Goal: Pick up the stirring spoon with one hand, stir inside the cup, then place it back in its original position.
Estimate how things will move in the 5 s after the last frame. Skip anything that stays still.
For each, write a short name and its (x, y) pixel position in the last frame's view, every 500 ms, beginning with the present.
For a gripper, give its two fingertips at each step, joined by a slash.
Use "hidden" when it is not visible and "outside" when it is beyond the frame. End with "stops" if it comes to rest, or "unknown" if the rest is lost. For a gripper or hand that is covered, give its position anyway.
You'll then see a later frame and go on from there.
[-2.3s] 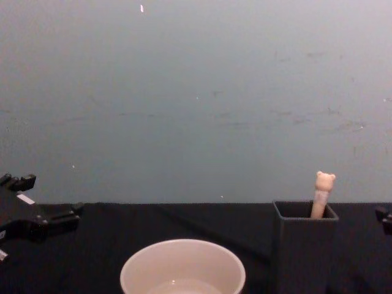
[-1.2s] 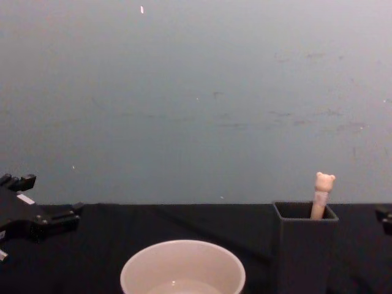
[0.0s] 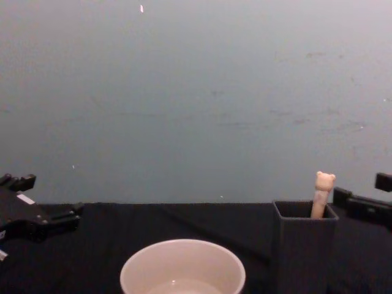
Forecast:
metal spoon with bear-topped handle: (312, 241) (312, 241) (312, 241) (312, 241) (312, 241) (313, 241) (315, 238) (316, 221) (318, 203) (320, 177) (313, 118)
robot's right gripper: (339, 196)/(381, 180) (310, 190)/(350, 177) (309, 186)/(347, 176) (308, 189)/(346, 179) (309, 188)/(346, 178) (316, 185)/(338, 179) (325, 184)/(333, 182) (325, 184)/(333, 182) (330, 167)/(339, 165) (341, 115)/(349, 115) (338, 56)/(346, 57)

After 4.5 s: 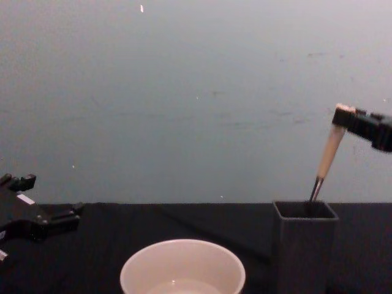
metal spoon with bear-topped handle: (320, 177) (313, 118) (264, 142) (227, 178) (202, 219) (196, 234) (202, 233) (208, 232) (201, 244) (179, 257) (177, 251)
robot's right gripper: (341, 115)/(349, 115) (338, 56)/(346, 57) (283, 69)/(291, 69) (236, 111)/(245, 108) (209, 157)/(218, 152) (169, 188)/(178, 182) (161, 185)/(170, 180) (199, 174)/(207, 170) (212, 177)/(221, 173) (181, 196)/(190, 191) (173, 192)/(182, 187)

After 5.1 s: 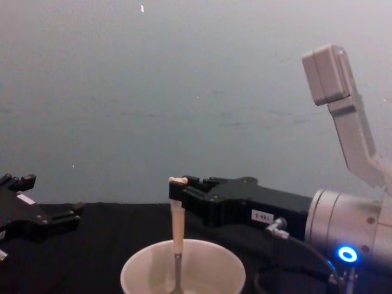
metal spoon with bear-topped handle: (178, 249) (203, 244) (216, 241) (190, 262) (198, 255) (205, 248) (213, 241) (187, 255) (179, 246) (199, 237) (215, 231)
robot's right gripper: (177, 189)/(186, 185) (205, 184)/(214, 180) (220, 179)/(228, 175) (196, 198)/(205, 193) (178, 186)/(187, 182) (203, 177)/(212, 174) (217, 181)/(226, 177) (192, 192)/(201, 188) (178, 186)/(187, 182) (202, 178)/(211, 175) (221, 170)/(229, 167)

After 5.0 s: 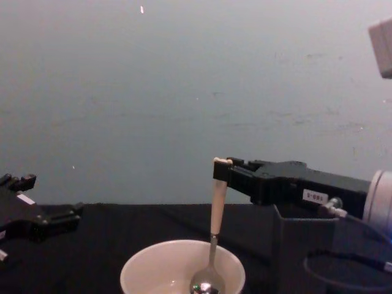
metal spoon with bear-topped handle: (215, 231) (219, 222) (228, 201) (252, 163) (280, 132) (309, 131) (319, 152) (317, 180) (314, 202) (313, 221) (312, 232)
robot's right gripper: (221, 170)/(229, 167) (225, 164)/(234, 162) (240, 140)/(249, 140) (266, 100)/(276, 101) (302, 69)/(312, 72) (338, 65)/(347, 67) (343, 91)/(353, 92) (335, 118)/(345, 119) (327, 145)/(336, 145) (324, 162)/(333, 162) (323, 173)/(333, 173)

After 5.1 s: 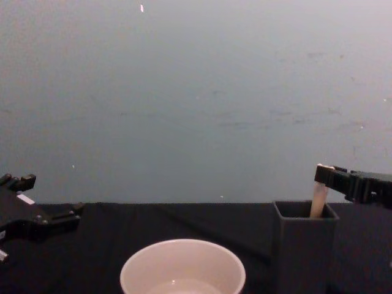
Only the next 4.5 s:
robot's right gripper: (323, 174)/(332, 174) (319, 182)/(329, 182) (320, 182)/(329, 182) (319, 181)/(330, 181) (307, 181)/(338, 180) (302, 181)/(344, 180) (320, 118)/(370, 115) (365, 153)/outside (365, 220)/outside (366, 217)/outside

